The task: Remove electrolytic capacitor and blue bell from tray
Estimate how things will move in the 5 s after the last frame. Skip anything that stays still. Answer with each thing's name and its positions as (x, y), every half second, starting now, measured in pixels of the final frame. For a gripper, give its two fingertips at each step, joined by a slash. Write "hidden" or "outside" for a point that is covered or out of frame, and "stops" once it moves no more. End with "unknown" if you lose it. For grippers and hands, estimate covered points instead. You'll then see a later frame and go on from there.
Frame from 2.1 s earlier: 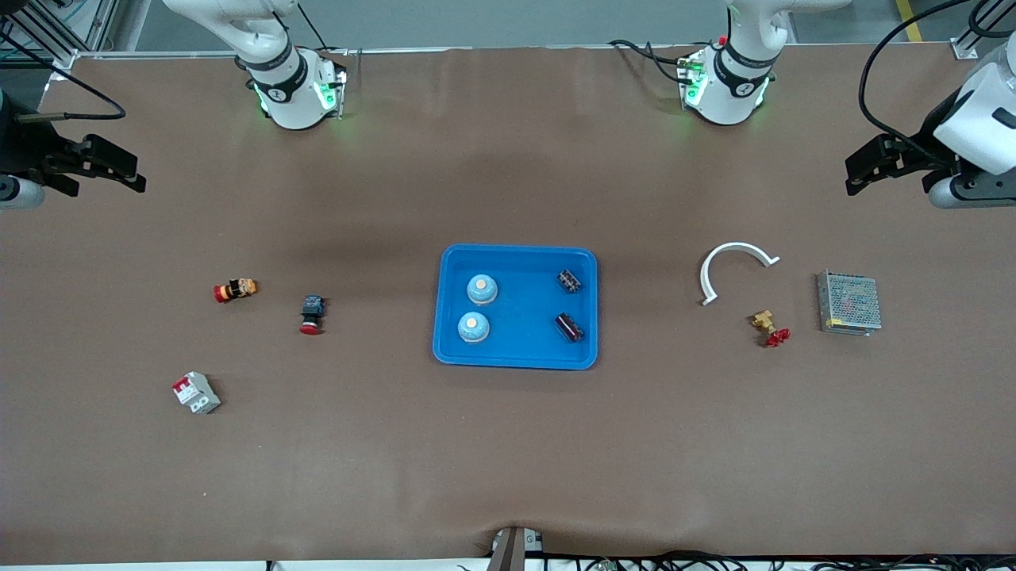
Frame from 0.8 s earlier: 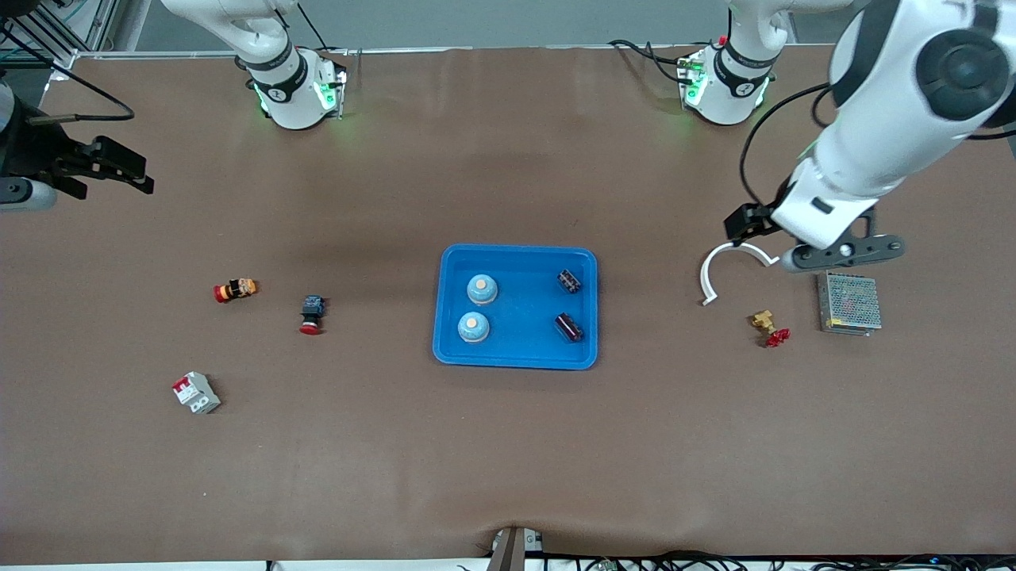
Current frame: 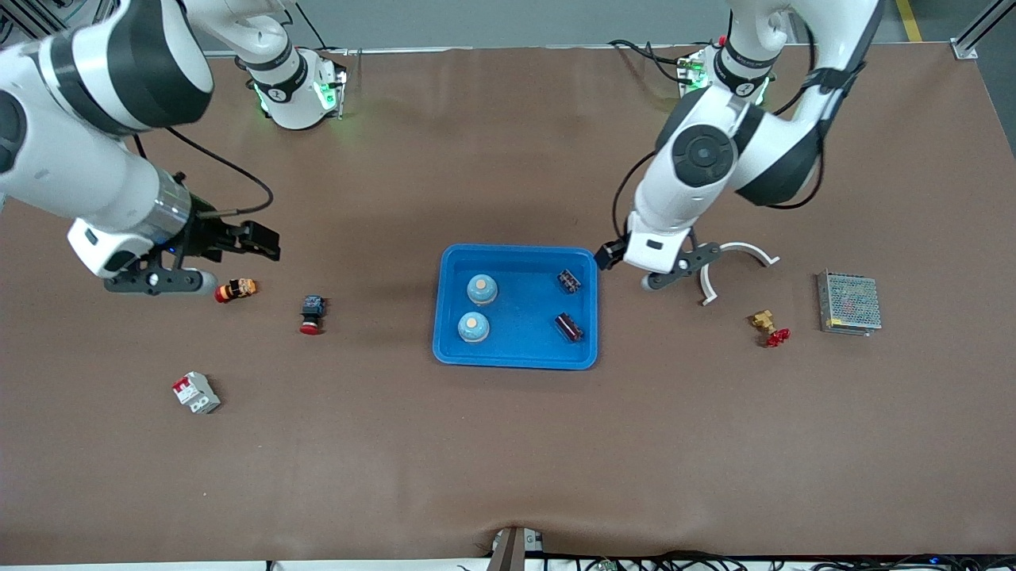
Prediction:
robot's left gripper: (609, 265)/(650, 243) (568, 280)/(602, 256) (559, 283)/(586, 264) (550, 283)/(574, 266) (557, 288)/(573, 276) (556, 292)/(568, 284) (602, 293)/(615, 284) (689, 299)/(705, 292) (766, 297)/(783, 293) (795, 290)/(811, 287) (787, 288)/(803, 285)
robot's right gripper: (222, 256)/(276, 255) (286, 273)/(337, 276) (339, 284)/(387, 291) (358, 293)/(404, 299) (364, 295)/(410, 300) (380, 292)/(426, 297) (420, 278)/(465, 284) (437, 279)/(480, 284) (448, 285)/(490, 290) (456, 287)/(497, 291) (458, 291)/(499, 295)

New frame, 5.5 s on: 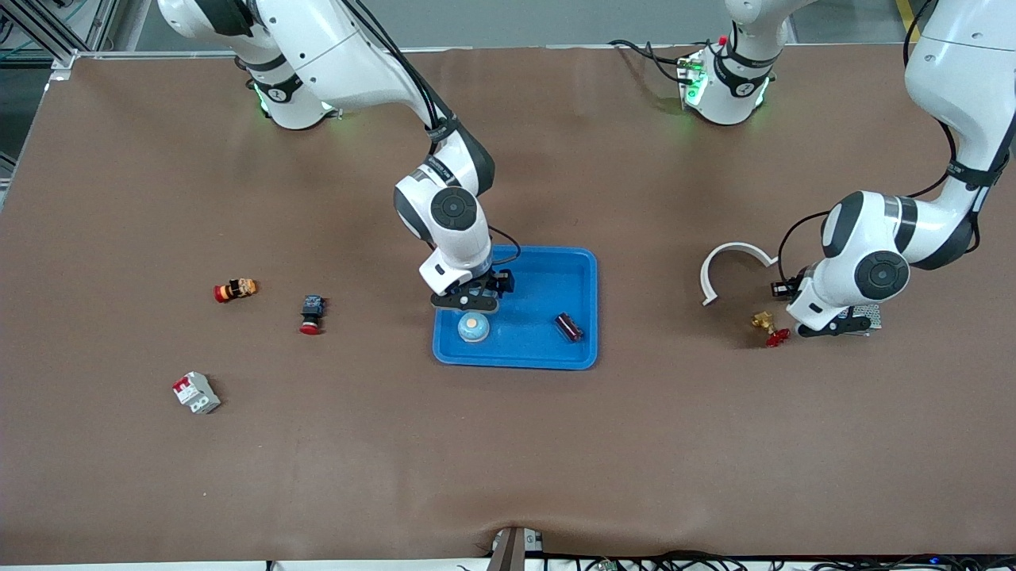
blue bell: hidden hidden hidden (472, 287) (365, 282) (289, 274) (232, 276) (236, 277) (245, 278) (256, 279) (269, 284)
robot's left gripper: (784, 288)/(799, 286) (784, 296)/(809, 292) (786, 317)/(831, 308) (711, 333)/(754, 315) (623, 346)/(659, 319) (564, 339)/(594, 314) (556, 339)/(579, 318) (555, 337)/(575, 320) (556, 335)/(573, 321) stops
robot's right gripper: (460, 291)/(500, 294) (466, 292)/(495, 294) (467, 293)/(494, 295) (450, 287)/(479, 290) (344, 283)/(378, 281) (275, 277)/(309, 269) (215, 280)/(246, 268) (218, 284)/(247, 272) (228, 284)/(256, 272) (240, 287)/(267, 275) (252, 291)/(279, 279)

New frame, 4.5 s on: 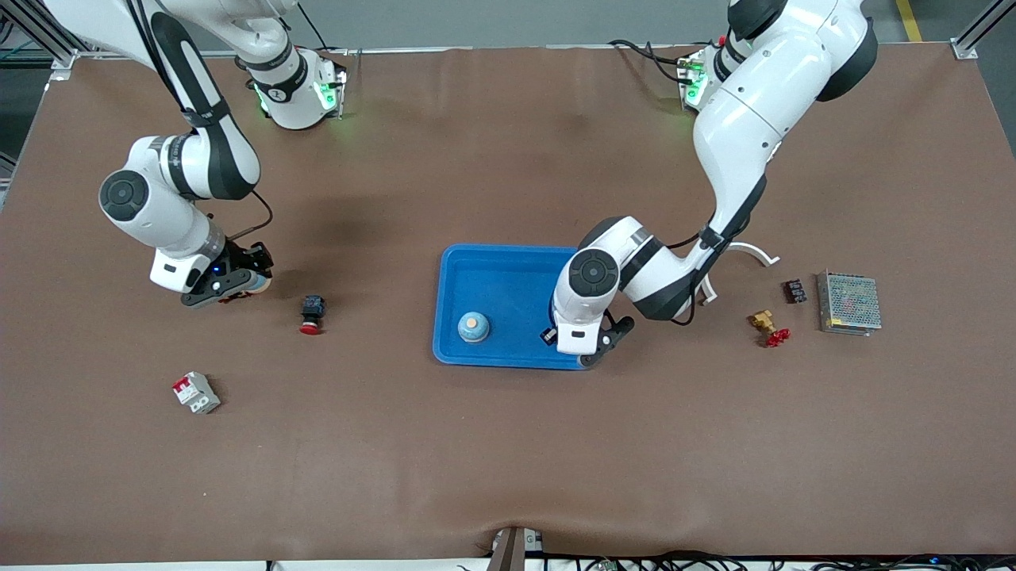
blue bell: (256, 279) (268, 284) (278, 289) (280, 290) (281, 290) (280, 289) (279, 287) hidden (279, 287) stops
robot's left gripper: (558, 333)/(569, 323) (554, 331)/(565, 322) (613, 335)/(628, 326) (697, 337)/(713, 331) (742, 335)/(757, 329) (734, 333)/(749, 327) (726, 337)/(752, 328) (730, 351)/(773, 336) (740, 354)/(787, 338) (777, 348)/(830, 333) (816, 330)/(874, 317)
robot's right gripper: (239, 286)/(267, 275) (252, 291)/(278, 279) (262, 297)/(287, 285) (265, 298)/(290, 286) (259, 300)/(295, 284) (239, 298)/(278, 279) (208, 285)/(258, 271) (294, 263)/(347, 263) (367, 275)/(416, 285) (420, 289)/(466, 301) (434, 310)/(477, 321)

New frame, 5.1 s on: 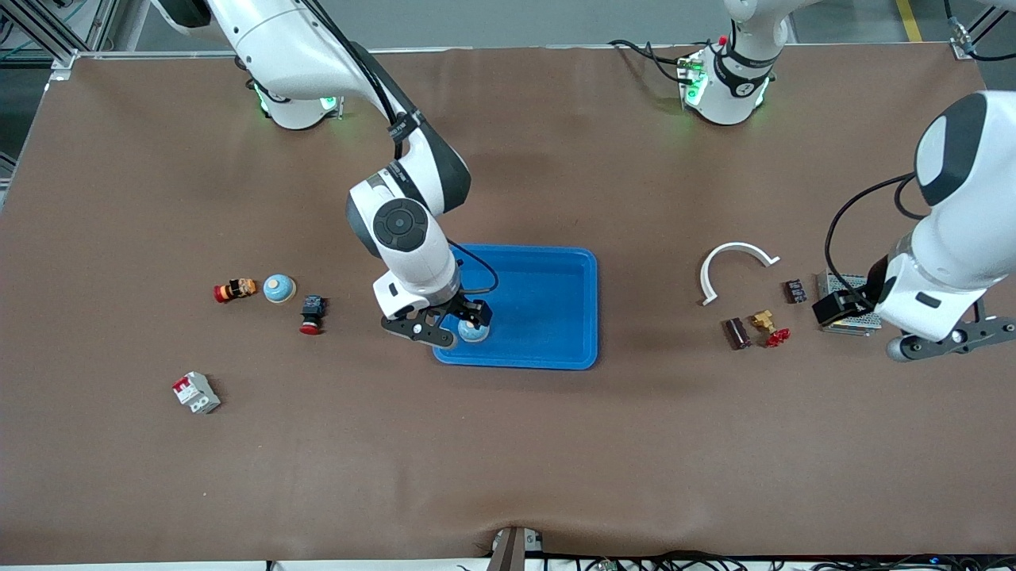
blue bell: (473, 327) (473, 327) (473, 327) (473, 327) (473, 327) (473, 327) (456, 330) (426, 336) (397, 342) (347, 357) (283, 377)
robot's left gripper: (823, 322)/(883, 309) (836, 296)/(898, 281) (835, 277)/(896, 261) (857, 266)/(917, 253) (873, 239)/(941, 233) (866, 208)/(935, 202) (863, 205)/(931, 199) stops
robot's right gripper: (435, 312)/(478, 324) (439, 323)/(480, 335) (453, 324)/(493, 335) (450, 328)/(489, 339) (452, 326)/(492, 337) (456, 327)/(490, 336) (461, 330)/(487, 337) (459, 326)/(486, 333) (412, 329)/(442, 335) (321, 365)/(355, 364) (254, 391)/(287, 383)

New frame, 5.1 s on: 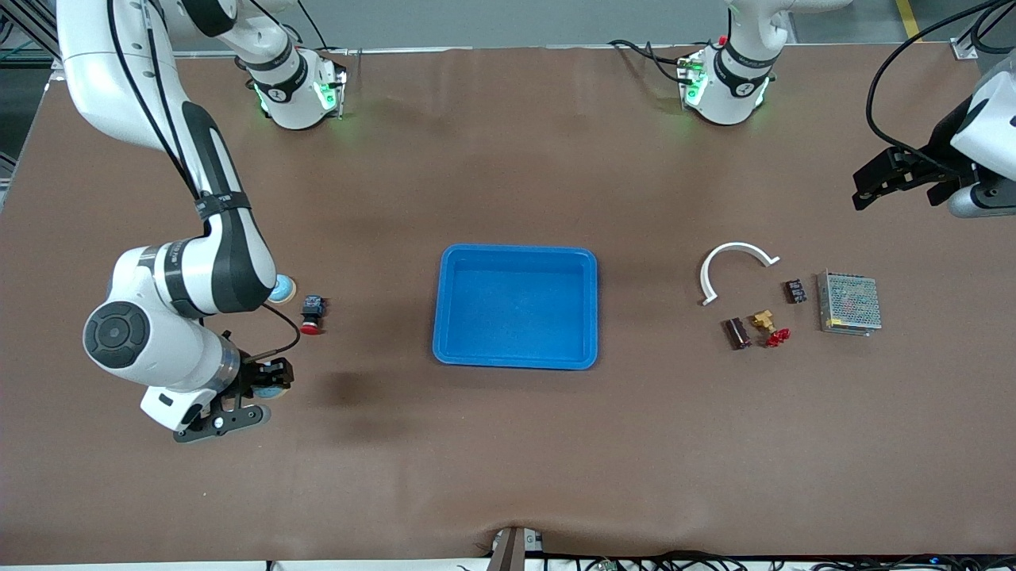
robot's right gripper: (253, 393)/(286, 384) (251, 394)/(281, 381) (234, 397)/(262, 381) (245, 391)/(272, 375) (245, 391)/(272, 376) (243, 391)/(269, 375) (247, 391)/(273, 375) (239, 395)/(279, 372) (222, 389)/(264, 366) (172, 325)/(223, 307) (88, 227)/(150, 213)

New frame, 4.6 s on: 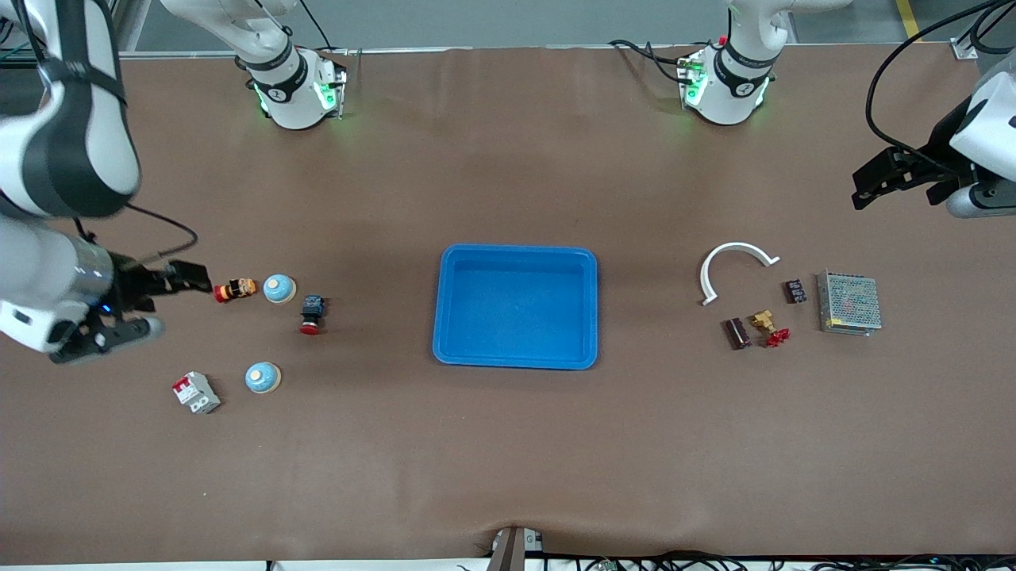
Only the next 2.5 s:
robot's right gripper: (154, 304)/(208, 286) (72, 211)/(135, 199) (50, 170)/(117, 166) (55, 172)/(120, 169) stops

